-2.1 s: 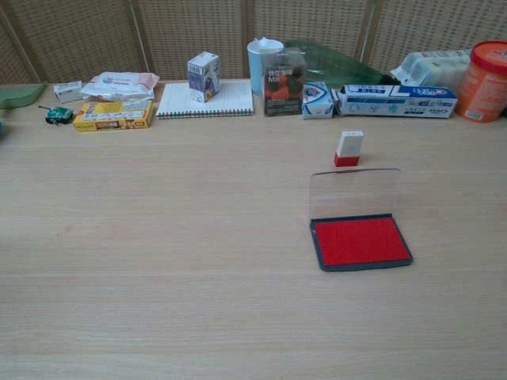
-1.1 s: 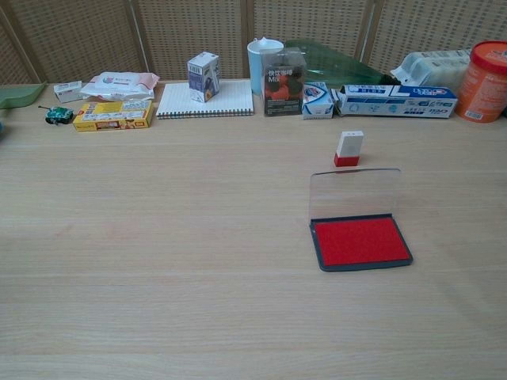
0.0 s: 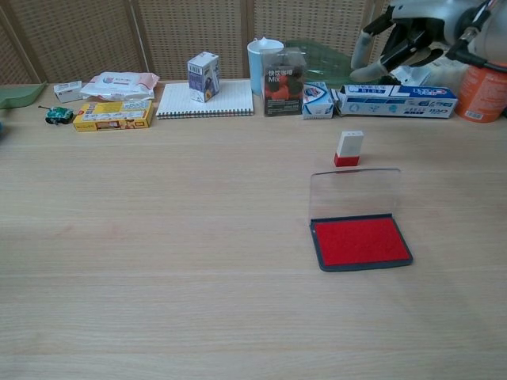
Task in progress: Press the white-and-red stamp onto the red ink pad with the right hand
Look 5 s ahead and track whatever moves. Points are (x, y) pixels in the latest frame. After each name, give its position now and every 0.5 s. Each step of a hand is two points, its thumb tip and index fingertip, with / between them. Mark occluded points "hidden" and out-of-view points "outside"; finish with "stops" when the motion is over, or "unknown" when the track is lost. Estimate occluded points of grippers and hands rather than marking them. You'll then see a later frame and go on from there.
white-and-red stamp: (349, 149) (349, 149) (349, 149) (349, 149) (349, 149) (350, 149) (353, 147) (353, 117) (359, 119) (361, 144) (372, 180)
five-fingered robot hand: (352, 77)/(355, 67) (337, 130)/(341, 120) (339, 133)/(343, 123) (343, 136)/(349, 127) (347, 141)/(353, 132) (350, 143)/(354, 133) (353, 143)/(354, 132) (358, 113)/(356, 101) (366, 113)/(363, 99) (369, 137)/(364, 121) (379, 174)/(374, 158)

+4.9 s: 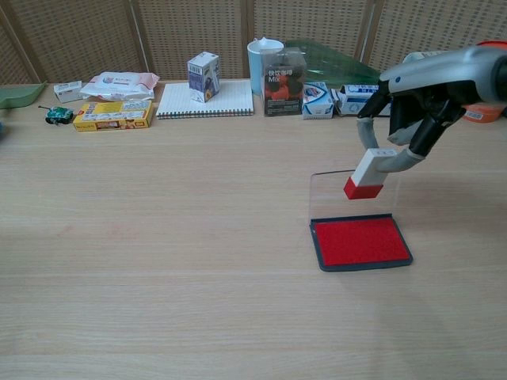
white-and-red stamp: (371, 173) (376, 206) (372, 215) (368, 223) (366, 234) (364, 240) (362, 243) (361, 244) (372, 221) (405, 204) (435, 209)
five-fingered robot hand: (379, 167)/(374, 151) (382, 202)/(377, 186) (378, 212)/(371, 196) (373, 221)/(366, 206) (370, 232)/(364, 215) (367, 238)/(360, 222) (365, 242)/(359, 226) (363, 246)/(358, 230) (375, 220)/(369, 205) (410, 203)/(404, 187) (441, 208)/(434, 193)

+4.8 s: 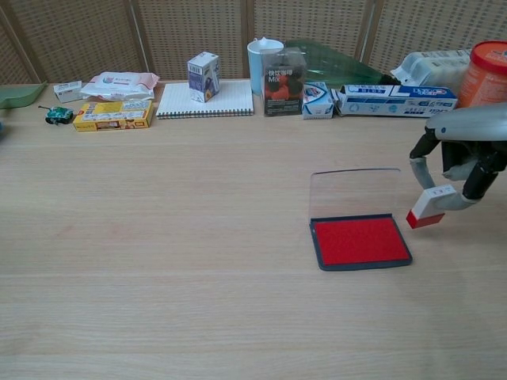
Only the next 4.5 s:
white-and-red stamp: (431, 207) (443, 215) (448, 222) (448, 223) stops
five-fingered robot hand: (437, 204)/(430, 189) (449, 214)/(442, 199) (452, 220)/(447, 205) (453, 221)/(449, 207) (454, 221)/(452, 206) (454, 222)/(452, 206) (451, 218)/(447, 202) (439, 187)/(438, 173) (450, 135)/(459, 123) (474, 107)/(490, 94)

